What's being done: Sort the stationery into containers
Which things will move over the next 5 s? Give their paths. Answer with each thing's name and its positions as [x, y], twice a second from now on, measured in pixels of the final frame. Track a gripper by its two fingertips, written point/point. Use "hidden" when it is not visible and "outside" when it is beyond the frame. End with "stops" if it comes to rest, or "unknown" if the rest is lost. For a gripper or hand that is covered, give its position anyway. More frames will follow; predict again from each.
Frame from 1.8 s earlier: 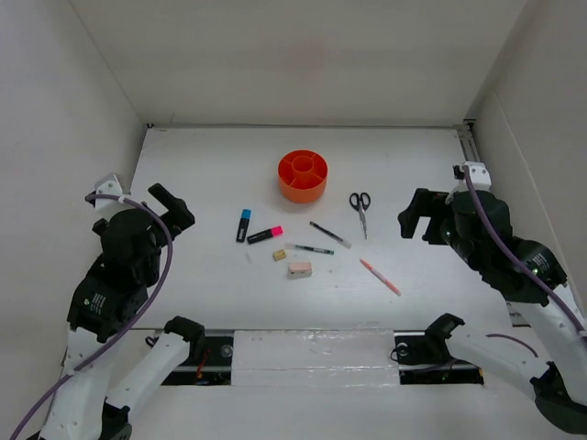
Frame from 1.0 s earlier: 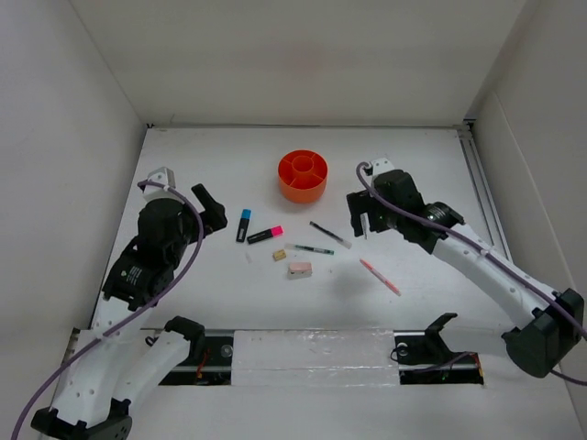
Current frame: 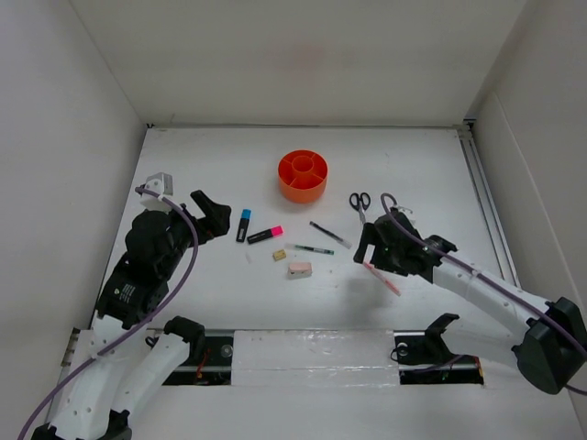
orange-pink pen: [380, 277] [380, 277] [381, 276] [383, 273] [381, 270] [351, 261] [342, 260] [348, 264] stops
robot's left gripper: [196, 216]/[229, 206] [194, 216]/[227, 207] [194, 216]/[227, 208] [191, 216]/[224, 209] [188, 216]/[221, 208] [210, 219]/[240, 205] [233, 249]/[260, 232] [234, 256]/[253, 242] [235, 259]/[252, 248] [243, 255]/[258, 248] [241, 259]/[254, 254]
robot's right gripper: [356, 258]/[386, 266] [365, 259]/[393, 274] [367, 270]/[394, 285] [368, 274]/[388, 283] [381, 277]/[381, 277] [345, 246]/[345, 246] [346, 266]/[346, 266] [347, 268]/[347, 268] stops

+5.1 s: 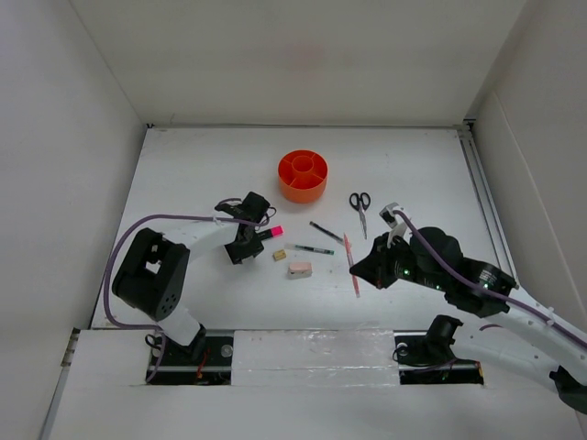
orange-pink pen: [351, 265] [351, 265] [344, 267] [313, 271] [293, 269] [290, 262] [294, 257] stops
clear pen cap: [248, 258] [248, 258] [250, 251] [268, 216] [282, 207] [288, 212] [288, 213] [290, 213] [290, 216] stops
robot's left gripper: [243, 260]/[252, 255] [245, 258]/[249, 256] [253, 254]/[254, 253] [265, 208]/[266, 208] [282, 205]/[283, 205] [285, 207]/[286, 207] [287, 211]/[287, 211] [287, 208]/[288, 208] [287, 211]/[288, 211] stops
robot's right gripper: [351, 268]/[351, 268] [351, 268]/[351, 268] [349, 270]/[349, 270] [315, 279]/[315, 279] [290, 272]/[290, 272] [289, 266]/[289, 266] [296, 253]/[296, 253] [294, 260]/[294, 260] stops

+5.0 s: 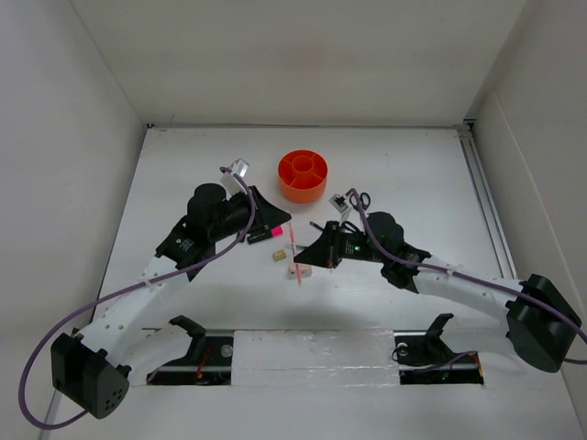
orange-pink pen: [295, 254] [295, 254] [292, 253] [289, 249] [288, 249] [291, 249] [293, 248] [274, 250] [287, 179] [297, 139] [302, 142]
clear pen cap: [290, 219] [290, 220] [288, 223] [287, 221] [289, 222] [291, 223] [291, 221] [272, 224] [288, 155] [299, 117] [303, 120]
robot's left gripper: [289, 215]/[289, 215] [289, 217]/[290, 217] [287, 220]/[287, 220] [286, 216]/[287, 216] [289, 218]/[290, 218] [291, 219]/[291, 219] [290, 217]/[291, 218] [275, 202]/[294, 203] [218, 198]/[247, 183] [222, 217]/[254, 211] [228, 217]/[259, 213]
robot's right gripper: [295, 258]/[295, 258] [294, 257]/[294, 257] [291, 254]/[291, 254] [287, 249]/[287, 249] [288, 251]/[288, 251] [291, 249]/[291, 249] [292, 248]/[292, 248] [274, 250]/[274, 250] [289, 193]/[289, 193] [298, 136]/[298, 136] [301, 143]/[301, 143]

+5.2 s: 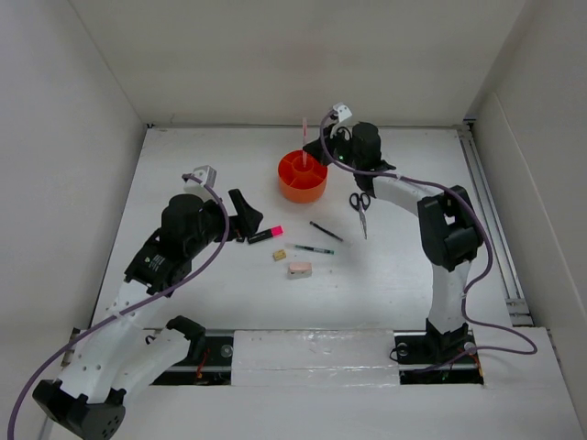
orange-pink pen: [305, 143] [305, 160] stops
clear pen cap: [305, 122] [307, 148] hidden hidden [309, 148] [309, 148] [309, 148] [309, 148] hidden [309, 148] [309, 148]
black pen: [330, 235] [330, 235] [330, 235] [330, 235] [330, 235] [330, 235] [329, 236] [325, 240] hidden [305, 134] [303, 136]
robot's right gripper: [304, 147]/[304, 147] [301, 163]/[312, 157] [297, 139]/[326, 133] [330, 179]/[360, 175] [316, 232]/[338, 222] [306, 234]/[325, 220] [311, 235]/[324, 225] [317, 229]/[317, 229] [303, 208]/[303, 208] [314, 116]/[314, 116] [297, 115]/[297, 115]

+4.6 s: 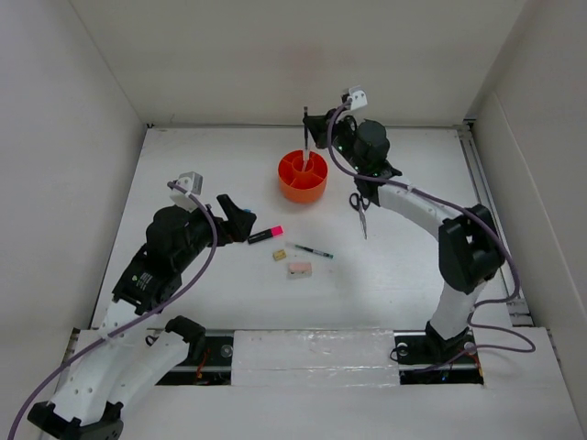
black pen: [305, 134] [303, 136] [301, 143] [302, 153] [307, 158] stops
robot's right gripper: [305, 118]/[305, 118] [299, 115]/[299, 115] [300, 130]/[300, 130] [300, 136]/[300, 136] [296, 152]/[308, 146] [304, 150]/[323, 137] [306, 246]/[320, 236] [297, 244]/[307, 236] [297, 248]/[307, 239] [292, 251]/[301, 242] [295, 244]/[298, 242]

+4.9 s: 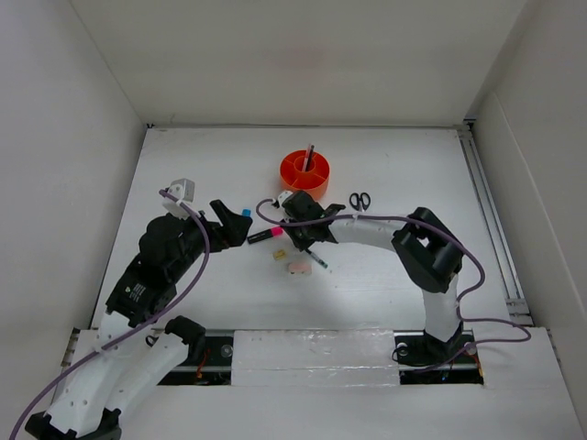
green pen: [309, 252] [305, 216] [302, 181] [300, 145] [299, 132] [299, 136] [298, 145] [298, 154] [297, 159] stops
robot's right gripper: [296, 245]/[299, 242] [301, 237]/[303, 235] [298, 176]/[302, 175] [300, 107]/[302, 105] [290, 117]/[292, 115] [293, 124]/[295, 122] [293, 139]/[295, 138] [294, 145]/[295, 144] [290, 156]/[301, 143] [289, 123]/[311, 114] [345, 183]/[372, 188]

